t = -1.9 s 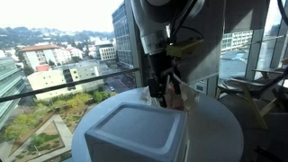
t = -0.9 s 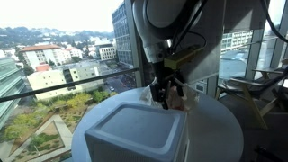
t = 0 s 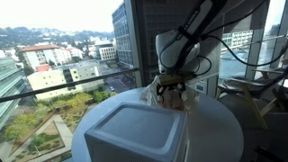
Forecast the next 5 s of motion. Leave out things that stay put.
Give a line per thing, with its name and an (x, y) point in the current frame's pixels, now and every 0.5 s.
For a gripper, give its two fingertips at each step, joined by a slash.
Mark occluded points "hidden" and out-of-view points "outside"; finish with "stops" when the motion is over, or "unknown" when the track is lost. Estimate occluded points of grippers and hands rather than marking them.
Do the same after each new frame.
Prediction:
pale pink cloth: (174, 101) (174, 101) (174, 103) (173, 104) (172, 103) (177, 97) (184, 89) (163, 73) (148, 65) (154, 71) (160, 86)
gripper: (180, 98)/(164, 101) (181, 99)/(166, 101) (180, 102)/(167, 103) (176, 100)/(171, 101) (175, 99)/(175, 99) (182, 87)/(181, 87) (187, 65)/(185, 66) (163, 38)/(162, 39) (148, 29)/(146, 29) (152, 29)/(151, 30) (166, 57)/(165, 58)

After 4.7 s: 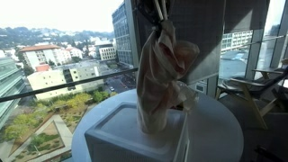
pale pink cloth: (162, 78) (159, 92) (157, 106) (156, 114) stops
gripper: (163, 36)/(162, 37) (158, 76)/(157, 76) (144, 90)/(143, 91) (143, 97)/(142, 98) (144, 112)/(143, 112) (150, 103)/(140, 108) (164, 79)/(149, 87) (182, 86)/(166, 92) (184, 96)/(168, 100) (181, 98)/(166, 99) (176, 99)/(162, 98)

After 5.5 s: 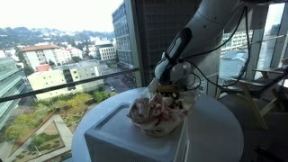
gripper: (173, 105)/(160, 104) (172, 109)/(159, 109) (169, 111)/(163, 111) (171, 111)/(170, 111) (172, 98)/(170, 98) (176, 98)/(170, 100) (179, 106)/(166, 110) (179, 114)/(165, 117) (175, 117)/(168, 118) (174, 117)/(172, 117) (179, 97)/(177, 98)

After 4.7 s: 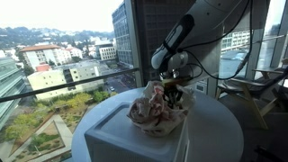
plush radish with green leaves: (171, 108) (168, 90) (157, 67) (137, 56) (119, 70) (111, 96) (112, 113) (112, 117) stops
gripper: (176, 109)/(174, 110) (178, 87)/(177, 88) (168, 65)/(166, 66) (147, 53)/(145, 53) (128, 66)/(126, 66) (124, 98)/(123, 99) (130, 105)/(125, 108) (132, 88)/(121, 90) (152, 68)/(141, 68) (158, 77)/(146, 77) (162, 73)/(149, 74)

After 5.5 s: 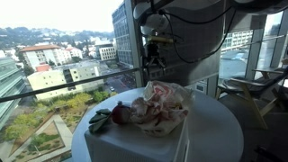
white plastic bag with red print: (168, 97) (168, 97) (168, 97) (169, 97) (171, 98) (174, 98) stops
gripper: (164, 76)/(150, 76) (173, 85)/(159, 86) (179, 100)/(165, 100) (179, 109)/(166, 111) (181, 105)/(169, 109) (187, 109)/(175, 114) (187, 107)/(175, 112) (188, 109)/(176, 113) (185, 108)/(174, 113) (186, 106)/(176, 112) (186, 106)/(176, 113)

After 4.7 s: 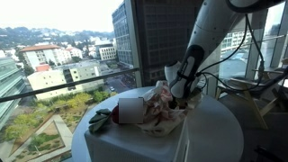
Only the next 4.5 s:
small dark toy: hidden hidden hidden hidden hidden (174, 91) (175, 89) (171, 82) (152, 74) (138, 98)
gripper: (186, 106)/(176, 112) (186, 107)/(176, 113) (185, 108)/(176, 116) (182, 110)/(177, 115) (182, 109)/(179, 111) (181, 98)/(177, 101) (180, 95)/(176, 96) (176, 85)/(172, 84) (156, 77)/(152, 77) (139, 100)/(134, 101)

